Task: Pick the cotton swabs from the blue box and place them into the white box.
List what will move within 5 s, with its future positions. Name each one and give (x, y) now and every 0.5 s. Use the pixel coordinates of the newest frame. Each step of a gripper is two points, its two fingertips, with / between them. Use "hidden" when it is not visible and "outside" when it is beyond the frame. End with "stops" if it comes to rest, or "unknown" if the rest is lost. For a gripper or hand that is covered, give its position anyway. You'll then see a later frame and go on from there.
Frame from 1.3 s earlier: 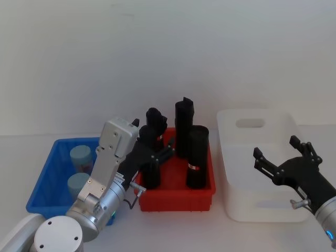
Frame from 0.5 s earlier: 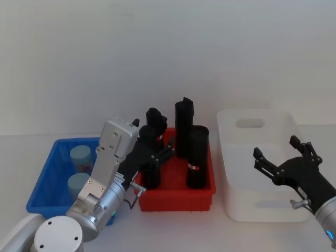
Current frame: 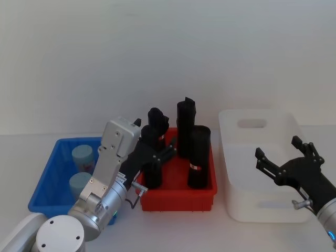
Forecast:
black roll of garbage bags: (197, 157) (197, 157) (197, 157) (197, 157) (197, 157) (195, 157) (189, 156) (186, 156) (185, 146) (183, 135) (193, 113)
robot's right gripper: (257, 152)/(292, 140) (257, 152)/(292, 140) (247, 150)/(280, 136) (225, 148)/(251, 129) (202, 144)/(222, 123) (177, 145)/(191, 126) (169, 152)/(181, 133) (171, 151)/(179, 137) (173, 149)/(179, 139) (172, 134)/(177, 124) (183, 103)/(190, 92)

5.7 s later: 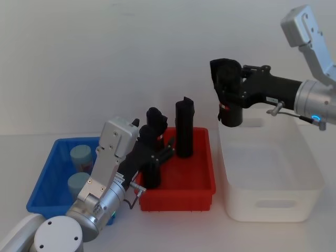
black roll of garbage bags: (228, 92) (249, 128) (269, 150) (282, 149) stops
robot's left gripper: (138, 124)/(171, 141) (138, 124)/(171, 141) (138, 124)/(171, 141) (138, 124)/(171, 141) (135, 117)/(168, 134) (109, 108)/(139, 127) (85, 121)/(112, 143) (81, 143)/(106, 165) (76, 154)/(100, 174) (71, 160)/(96, 178) (71, 165)/(96, 182)
robot's right gripper: (220, 86)/(231, 74) (243, 95)/(256, 85) (256, 113)/(280, 100) (259, 119)/(288, 105) (260, 121)/(289, 107) stops

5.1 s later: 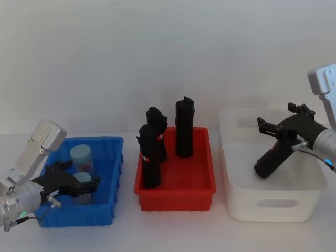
cotton swab jar with blue lid: (81, 188) (81, 188) (81, 188) (81, 188) (81, 188) (81, 188) (81, 188) (83, 182) (88, 155) (98, 113) (122, 70)
robot's left gripper: (71, 166)/(96, 182) (69, 170)/(95, 185) (69, 174)/(96, 189) (69, 175)/(96, 189) (68, 176)/(96, 190) (70, 177)/(94, 189) (73, 178)/(92, 188) (74, 173)/(93, 182) (77, 143)/(98, 152) (81, 100)/(104, 111) (107, 50)/(133, 63)
robot's right gripper: (261, 122)/(290, 108) (261, 122)/(290, 108) (261, 122)/(290, 108) (261, 122)/(290, 108) (261, 122)/(290, 108) (261, 122)/(290, 108) (261, 122)/(290, 108) (261, 122)/(290, 108) (261, 121)/(290, 107) (251, 111)/(279, 92) (227, 107)/(251, 82)

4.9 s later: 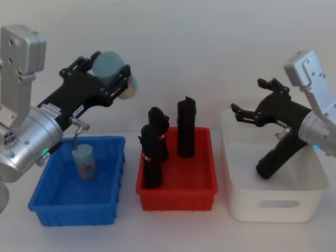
cotton swab jar with blue lid: (115, 75) (151, 49) (166, 51) (182, 57) (190, 64) (196, 75) (195, 83) (194, 82) (190, 86) (187, 90) (186, 93)
robot's left gripper: (99, 60)/(124, 72) (133, 32)/(161, 44) (149, 36)/(176, 46) (166, 41)/(192, 51) (175, 47)/(200, 57) (183, 59)/(208, 71) (185, 66)/(210, 79) (183, 64)/(207, 78) (180, 66)/(204, 79) (176, 73)/(200, 86) (178, 76)/(201, 89)
robot's right gripper: (232, 107)/(257, 83) (212, 107)/(235, 80) (190, 106)/(211, 78) (173, 111)/(191, 81) (174, 110)/(192, 81) (171, 106)/(189, 76) (173, 111)/(191, 81) (178, 119)/(196, 89) (180, 120)/(197, 91) (187, 121)/(204, 92) (186, 119)/(204, 89)

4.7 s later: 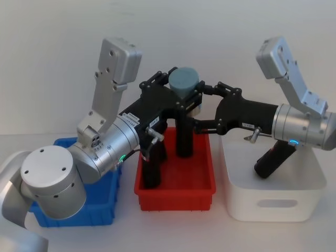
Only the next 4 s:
cotton swab jar with blue lid: (185, 92) (186, 93) (186, 94) (187, 94) (188, 93) (198, 93) (221, 93) (252, 99) (277, 159)
robot's left gripper: (177, 74)/(200, 87) (178, 77)/(201, 90) (178, 78)/(202, 91) (178, 79)/(202, 92) (176, 78)/(204, 93) (173, 76)/(207, 95) stops
robot's right gripper: (187, 120)/(205, 90) (185, 118)/(203, 89) (185, 115)/(200, 90) (186, 112)/(198, 93) (186, 111)/(198, 92) (193, 110)/(205, 92) (215, 110)/(230, 93) (246, 114)/(264, 100) (275, 129)/(303, 114)

